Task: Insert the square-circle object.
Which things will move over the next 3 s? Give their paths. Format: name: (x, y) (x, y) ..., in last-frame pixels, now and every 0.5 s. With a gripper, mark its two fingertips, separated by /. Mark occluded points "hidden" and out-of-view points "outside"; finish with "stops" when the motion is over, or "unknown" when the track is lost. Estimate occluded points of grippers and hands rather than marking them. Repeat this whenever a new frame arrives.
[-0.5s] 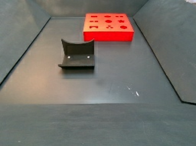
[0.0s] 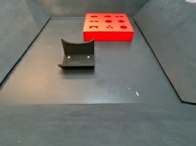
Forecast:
blue two-pronged peg: hidden hidden (117, 2) (122, 4) (123, 7) (122, 10) (121, 16)
robot gripper: outside outside (114, 2)/(122, 2) (118, 3)/(126, 4) (119, 7)/(127, 8) (118, 11)/(126, 12) (117, 16)/(125, 17)

